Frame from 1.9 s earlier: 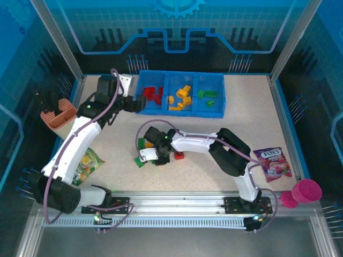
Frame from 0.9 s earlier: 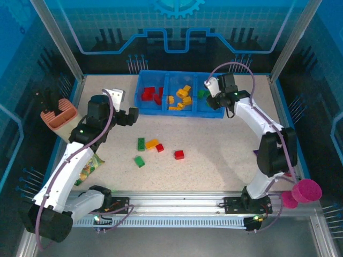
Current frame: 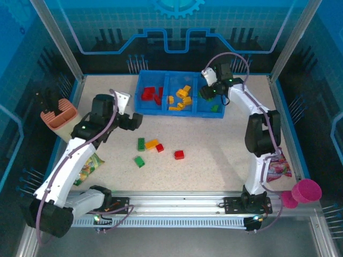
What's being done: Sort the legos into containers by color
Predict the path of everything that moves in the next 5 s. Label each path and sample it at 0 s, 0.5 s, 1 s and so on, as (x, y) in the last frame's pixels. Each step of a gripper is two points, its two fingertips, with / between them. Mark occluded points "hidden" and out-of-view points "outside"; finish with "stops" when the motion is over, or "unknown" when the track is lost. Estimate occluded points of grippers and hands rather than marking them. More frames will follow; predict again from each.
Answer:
red lego brick: (179, 155) (179, 155) (179, 155) hidden hidden hidden hidden hidden hidden hidden (153, 90)
robot's left gripper: (120, 108)/(139, 116) (156, 145)/(164, 163) (170, 147)/(174, 165) (180, 145)/(182, 159) (182, 151)/(182, 157) (168, 104)/(172, 108) (153, 90)/(158, 92) (152, 82)/(156, 84) (150, 85)/(159, 88) (138, 87)/(149, 89) (148, 133)/(158, 131)
robot's right gripper: (202, 93)/(211, 88) (202, 91)/(215, 83) (204, 93)/(218, 86) (206, 93)/(220, 85) (214, 89)/(229, 82) (213, 90)/(227, 84) (211, 94)/(226, 88) (210, 94)/(225, 88) (209, 96)/(223, 90) (206, 96)/(221, 90) (206, 95)/(221, 89)

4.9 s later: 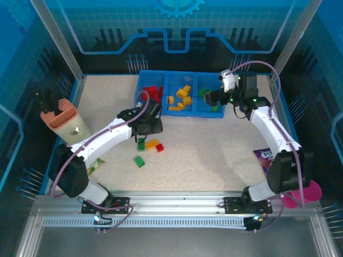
small red lego brick: (160, 148) (160, 148) (160, 148) (159, 147) (158, 144) hidden hidden hidden (146, 107) stops
robot's left gripper: (147, 129)/(158, 127) (152, 143)/(162, 139) (153, 146)/(163, 142) (156, 149)/(164, 146) (158, 149)/(163, 147) (147, 108)/(152, 106) (148, 97)/(152, 96) (146, 93)/(155, 91) (139, 79)/(150, 76) (108, 80)/(128, 78) (103, 95)/(127, 98)
robot's right gripper: (206, 95)/(221, 89) (205, 96)/(219, 90) (203, 98)/(218, 92) (203, 99)/(218, 94) (203, 98)/(217, 93) (202, 98)/(217, 93) (202, 97)/(217, 92) (196, 99)/(211, 93) (171, 117)/(186, 110) (150, 134)/(167, 134) (140, 136)/(155, 136)

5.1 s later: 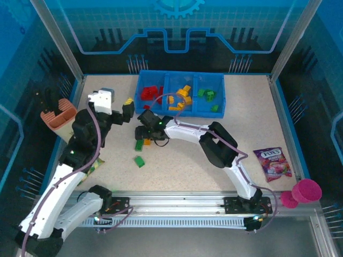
yellow lego brick: (147, 139) (148, 139) (152, 140) (171, 134) (177, 105) (184, 100) (186, 105) stops
long green lego brick: (139, 145) (139, 145) (137, 145) (137, 145) (137, 145) (137, 145) (137, 145) (137, 145) (138, 145) (142, 147) (155, 145)
robot's left gripper: (104, 94)/(129, 98) (101, 95)/(127, 103) (99, 95)/(126, 103) (99, 97)/(126, 105) (110, 95)/(134, 105) (111, 94)/(135, 103) (103, 95)/(128, 103) (89, 105)/(115, 109) (84, 112)/(111, 114) (87, 113)/(113, 116) (90, 112)/(116, 115)
robot's right gripper: (140, 136)/(155, 136) (145, 136)/(156, 136) (150, 137)/(156, 136) (168, 130)/(173, 128) (177, 96)/(182, 94) (178, 91)/(186, 88) (164, 93)/(174, 88) (132, 127)/(148, 126) (132, 139)/(147, 141) (139, 143)/(147, 143) (147, 146)/(152, 144)

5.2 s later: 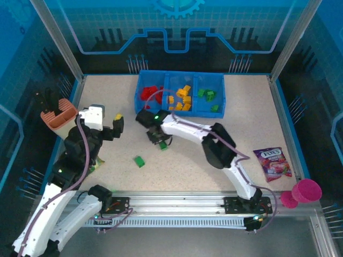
long green lego brick: (162, 144) (202, 101) (205, 99) (204, 101) (203, 104) stops
robot's left gripper: (92, 111)/(117, 114) (98, 105)/(123, 109) (100, 102)/(125, 106) (97, 102)/(122, 106) (86, 110)/(113, 113) (83, 116)/(109, 118) (83, 117)/(109, 118) (93, 114)/(118, 116) (103, 109)/(126, 113) (102, 108)/(126, 111) (96, 110)/(120, 110)
robot's right gripper: (158, 140)/(163, 138) (199, 95)/(205, 94) (203, 95)/(209, 93) (200, 92)/(210, 90) (141, 147)/(151, 140) (136, 164)/(147, 156) (141, 162)/(147, 158) (181, 137)/(187, 135) (205, 88)/(210, 87) (205, 86)/(212, 84) (203, 88)/(220, 85)

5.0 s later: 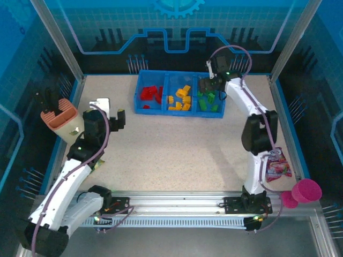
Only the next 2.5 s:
robot's left gripper: (95, 111)/(118, 111) (97, 130)/(116, 126) (109, 125)/(127, 123) (108, 120)/(126, 118) stops
robot's right gripper: (203, 87)/(221, 84) (211, 108)/(230, 103) (214, 129)/(232, 124) (222, 127)/(240, 123) (219, 119)/(236, 115) (219, 120)/(236, 116)

